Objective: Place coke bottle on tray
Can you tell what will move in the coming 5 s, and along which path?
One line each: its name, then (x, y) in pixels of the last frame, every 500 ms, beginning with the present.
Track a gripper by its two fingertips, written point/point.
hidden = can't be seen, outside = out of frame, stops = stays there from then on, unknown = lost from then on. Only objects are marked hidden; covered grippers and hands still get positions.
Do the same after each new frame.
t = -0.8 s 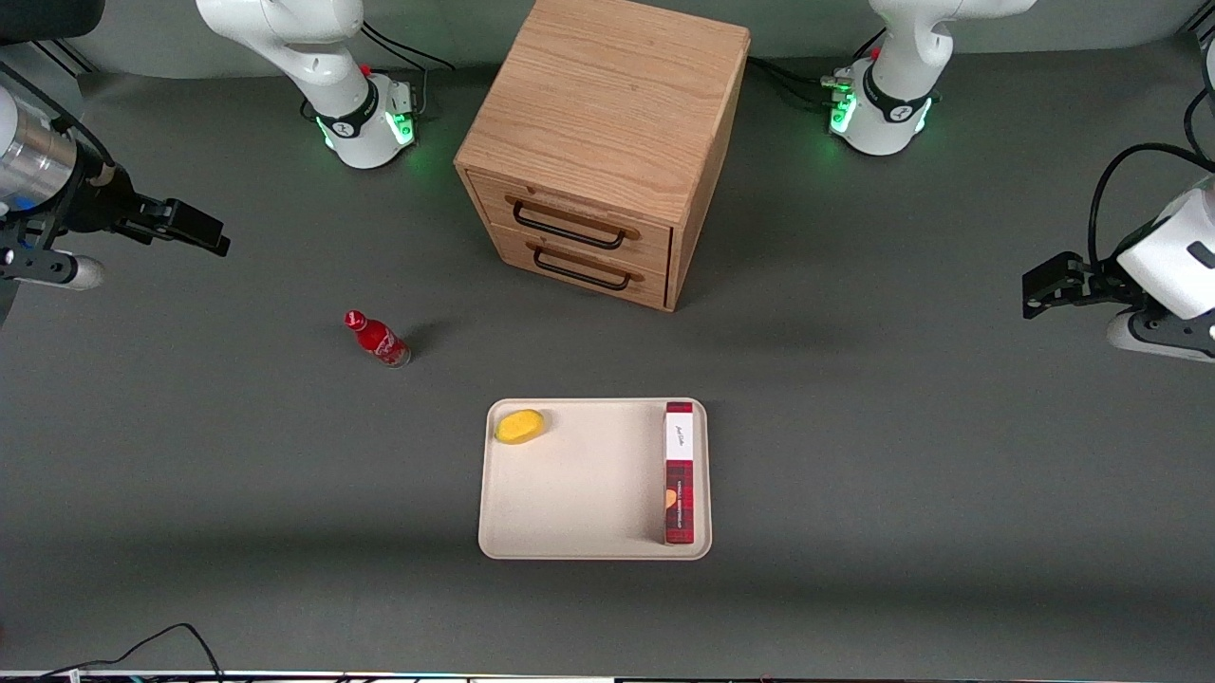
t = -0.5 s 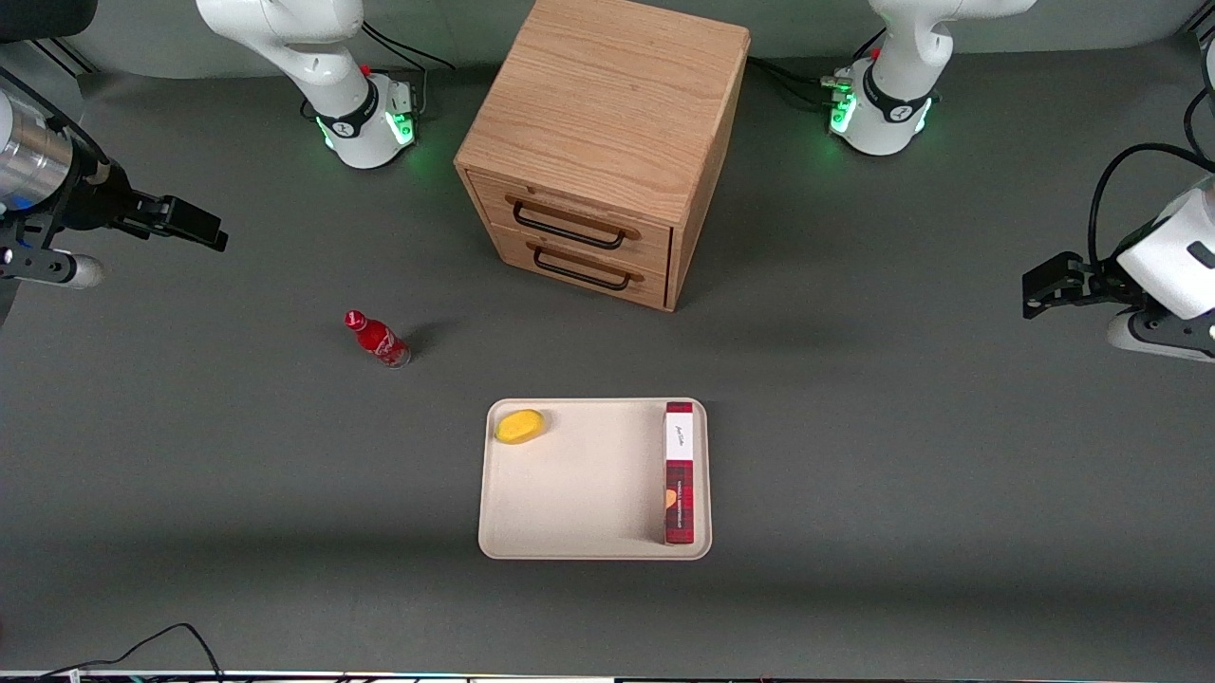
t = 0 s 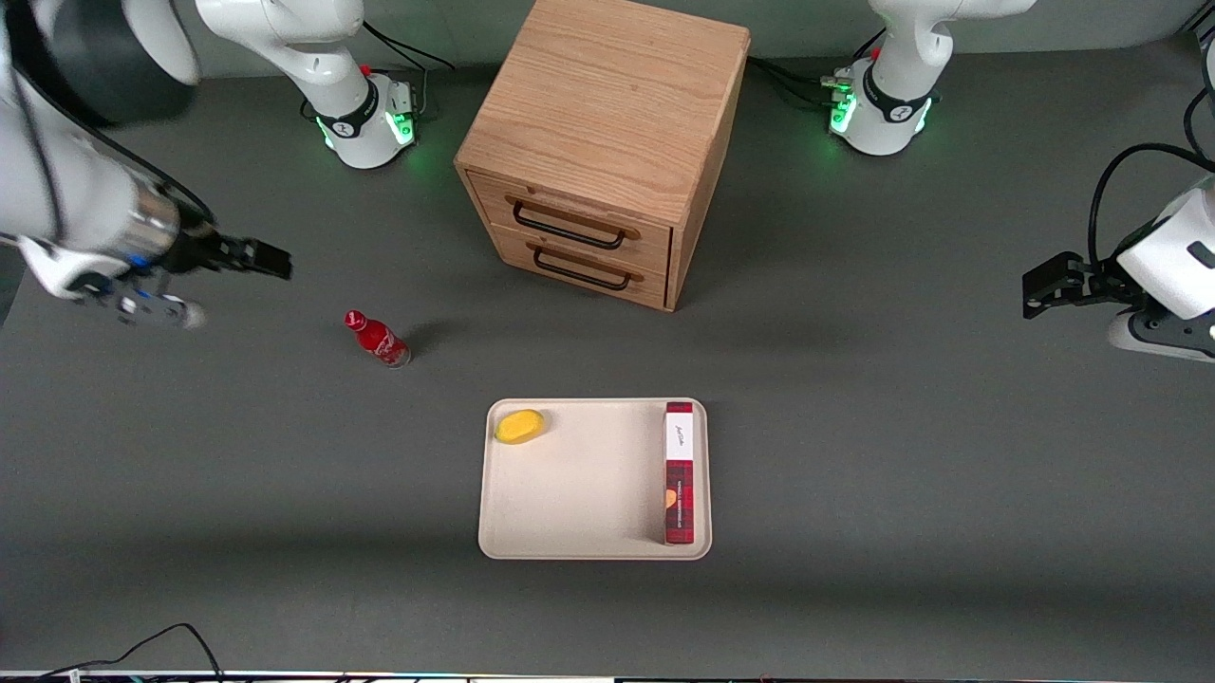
red coke bottle: (378, 340) (378, 340) (377, 339) (377, 338) (373, 341) (365, 353) (430, 425) (478, 478) (495, 501) stops
gripper: (227, 267)/(291, 275) (317, 320)/(368, 329) (349, 327)/(396, 336) (357, 334)/(381, 338) (329, 316)/(356, 320) (269, 295)/(302, 297) (402, 417)/(429, 429) (470, 477)/(492, 493) (470, 483)/(501, 506) (355, 370)/(420, 396) (132, 216)/(210, 226)

